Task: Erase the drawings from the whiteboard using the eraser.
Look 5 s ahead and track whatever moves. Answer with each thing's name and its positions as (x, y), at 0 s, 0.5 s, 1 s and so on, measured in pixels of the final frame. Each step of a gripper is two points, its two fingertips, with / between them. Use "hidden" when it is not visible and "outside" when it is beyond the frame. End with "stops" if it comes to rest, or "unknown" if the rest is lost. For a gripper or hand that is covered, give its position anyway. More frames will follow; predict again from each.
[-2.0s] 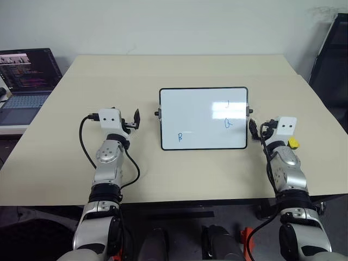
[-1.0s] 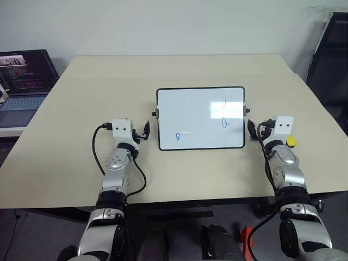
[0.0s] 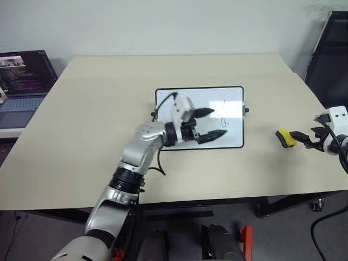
left gripper: (214, 110)/(227, 131) (231, 131)/(243, 152) (228, 132)/(242, 153) (227, 134)/(240, 154) (225, 135)/(238, 155) (224, 136)/(237, 155) (224, 136)/(237, 156) (224, 136)/(237, 156) (222, 137)/(235, 157) stops
right gripper: (289, 133)/(311, 128) (284, 133)/(304, 129) (278, 136)/(296, 134) (277, 135)/(295, 134) (276, 134)/(294, 134) (275, 135)/(294, 136) (277, 128)/(295, 127) (279, 133)/(297, 132) (278, 138)/(296, 138) (283, 140)/(295, 138) (283, 134)/(294, 132)

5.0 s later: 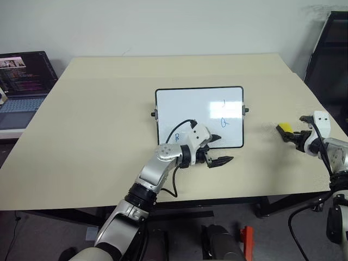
yellow and black eraser: (286, 132) (280, 97) (241, 95) (183, 124) (183, 129) (184, 132) (185, 142) (186, 146) (200, 144) (230, 133) (260, 122)
left gripper: (221, 138)/(234, 157) (182, 109)/(196, 129) (149, 117)/(164, 137) (145, 141)/(157, 162) (144, 141)/(156, 161) (143, 140)/(156, 159) (146, 136)/(159, 155) (150, 133)/(163, 153) (152, 128)/(165, 147) (152, 119)/(166, 139) (153, 111)/(166, 132)
right gripper: (283, 134)/(294, 132) (273, 102)/(288, 98) (237, 101)/(249, 93) (179, 129)/(184, 120) (180, 134)/(184, 124) (181, 136)/(184, 127) (184, 146)/(186, 136) (185, 151)/(187, 141) (198, 149)/(201, 139) (227, 138)/(232, 128) (257, 128)/(263, 117)

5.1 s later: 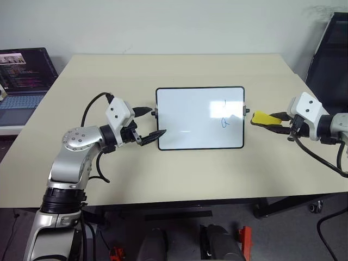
yellow and black eraser: (266, 120) (267, 121) (257, 115) (241, 104) (228, 103) (225, 105) (223, 106) (228, 103) (249, 107) (275, 123) (274, 119)
left gripper: (153, 109)/(166, 130) (155, 107)/(168, 129) (156, 107)/(169, 129) (158, 109)/(171, 131) (158, 110)/(171, 131) (158, 110)/(170, 132) (157, 110)/(170, 132) (158, 109)/(171, 131) (161, 108)/(173, 130) (159, 110)/(171, 132) (160, 111)/(172, 133)
right gripper: (263, 126)/(269, 115) (264, 128)/(271, 116) (254, 121)/(261, 110) (237, 110)/(245, 99) (225, 108)/(232, 99) (222, 110)/(229, 101) (220, 111)/(227, 101) (226, 108)/(232, 98) (245, 112)/(253, 102) (272, 129)/(279, 119) (271, 125)/(278, 115)

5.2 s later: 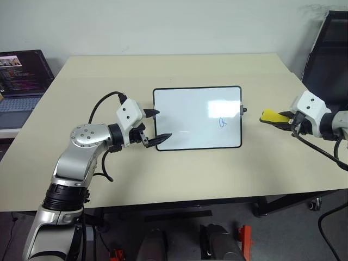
yellow and black eraser: (274, 117) (267, 113) (257, 109) (223, 113) (223, 115) (232, 126) (232, 126) (224, 122) (225, 123) (242, 128) (225, 123)
right gripper: (271, 123)/(278, 113) (263, 119)/(271, 109) (253, 116)/(262, 105) (220, 119)/(228, 109) (220, 120)/(228, 110) (229, 130)/(237, 121) (229, 130)/(237, 121) (221, 127)/(228, 118) (222, 128)/(229, 119) (239, 132)/(246, 123) (222, 127)/(229, 118)

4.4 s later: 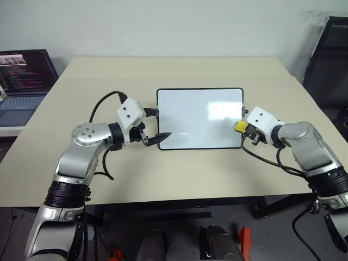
yellow and black eraser: (245, 129) (228, 124) (217, 121) (233, 129) (256, 124) (291, 101) (290, 126) (287, 132) (287, 133) stops
left gripper: (159, 111)/(172, 133) (161, 111)/(173, 133) (162, 111)/(174, 133) (163, 111)/(175, 133) (171, 110)/(183, 133) (208, 112)/(220, 136) (225, 121)/(238, 143) (227, 124)/(239, 146) (203, 123)/(218, 141) (164, 120)/(183, 131) (124, 117)/(148, 122)
right gripper: (242, 133)/(250, 125) (225, 128)/(232, 119) (215, 126)/(221, 117) (230, 134)/(237, 125) (253, 129)/(261, 120) (287, 107)/(299, 102) (285, 129)/(298, 126) (282, 134)/(296, 130) (275, 132)/(291, 128) (263, 129)/(283, 126) (252, 126)/(275, 123)

